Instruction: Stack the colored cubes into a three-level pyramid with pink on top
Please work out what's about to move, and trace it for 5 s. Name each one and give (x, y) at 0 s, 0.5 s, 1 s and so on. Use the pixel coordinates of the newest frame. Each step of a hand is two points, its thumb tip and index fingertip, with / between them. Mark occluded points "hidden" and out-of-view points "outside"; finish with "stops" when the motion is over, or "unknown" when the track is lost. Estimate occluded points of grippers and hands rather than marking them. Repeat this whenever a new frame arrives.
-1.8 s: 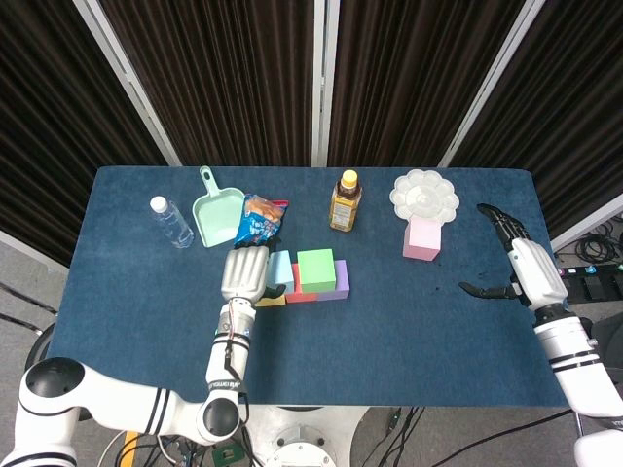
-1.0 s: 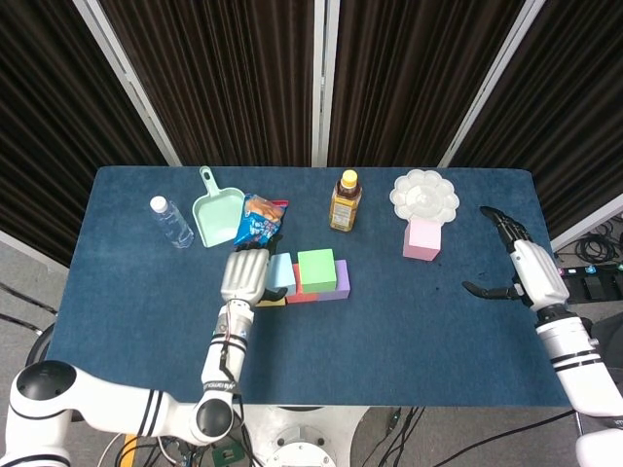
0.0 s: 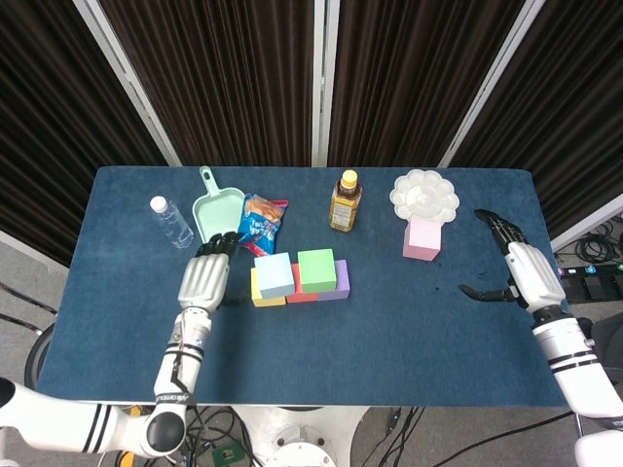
left robot hand: (245, 301)/(241, 234) (223, 296)/(217, 237) (241, 305)/(234, 246) (248, 306)/(239, 248) (254, 307)/(247, 247) (257, 307)/(250, 247) (257, 307)/(249, 247) (255, 306)/(246, 246) (244, 300)/(234, 239) (201, 294)/(193, 228) (162, 304)/(150, 237)
right robot hand: (459, 286)/(475, 211) (452, 288)/(464, 214) (453, 288)/(466, 215) (456, 289)/(468, 217) (458, 290)/(470, 218) (456, 291)/(467, 219) (441, 291)/(447, 218) (433, 292)/(437, 217) (417, 292)/(413, 217) (367, 291)/(344, 220) (324, 295)/(293, 230)

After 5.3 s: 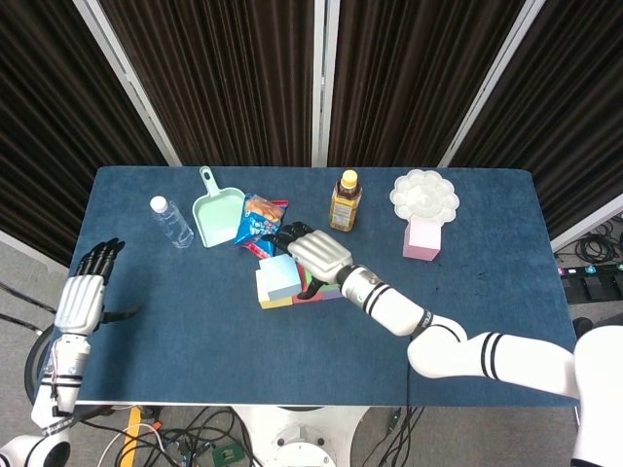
left robot hand: (139, 309)/(124, 242) (142, 310)/(127, 246) (144, 310)/(128, 247) (146, 310)/(130, 247) (148, 309)/(131, 246) (147, 309)/(130, 246) (149, 309)/(132, 247) (152, 310)/(136, 247) (157, 312)/(143, 248) (161, 314)/(147, 251) (164, 317)/(152, 254)
right robot hand: (298, 297)/(262, 236) (293, 294)/(257, 233) (295, 288)/(262, 227) (296, 288)/(265, 228) (298, 289)/(268, 228) (297, 289)/(267, 228) (298, 290)/(268, 230) (305, 287)/(275, 226) (343, 269)/(322, 201) (401, 250)/(395, 181) (425, 255)/(423, 194)

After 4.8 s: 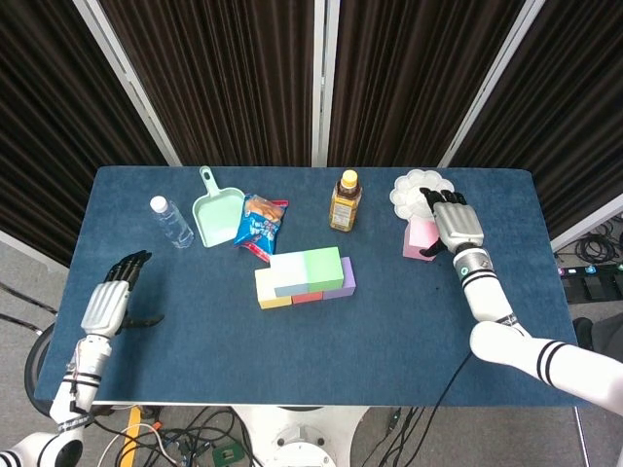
pink cube: (422, 238) (422, 238) (419, 237) (398, 228) (348, 230) (316, 258) (307, 259) stops
left robot hand: (164, 316)/(151, 253) (164, 317)/(153, 255) (164, 316)/(152, 255) (165, 315)/(151, 253) (164, 312)/(149, 251) (159, 311)/(143, 249) (157, 311)/(141, 249) (156, 312)/(139, 250) (155, 312)/(138, 251) (153, 313)/(136, 252) (150, 313)/(133, 252)
right robot hand: (421, 252)/(421, 189) (428, 257)/(425, 198) (421, 250)/(416, 190) (403, 243)/(395, 177) (357, 246)/(333, 172) (325, 269)/(287, 201) (316, 271)/(279, 205) (314, 274)/(279, 208) (314, 274)/(279, 207) stops

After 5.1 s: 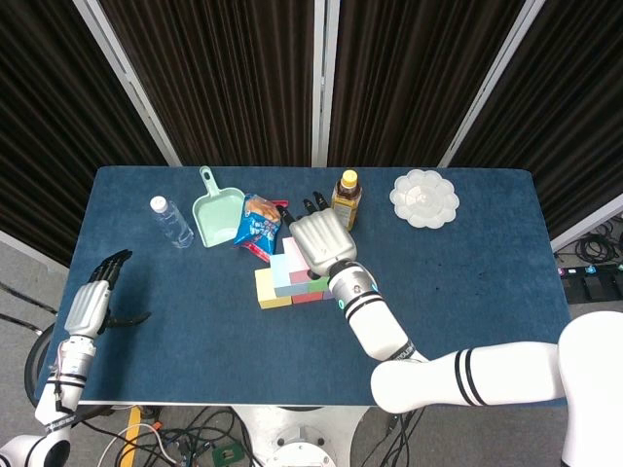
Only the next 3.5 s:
right robot hand: (309, 273)/(277, 206) (309, 276)/(276, 208) (307, 275)/(276, 207) (307, 275)/(277, 207) (308, 275)/(278, 208) (315, 278)/(283, 211) (335, 273)/(305, 201) (423, 294)/(410, 219)

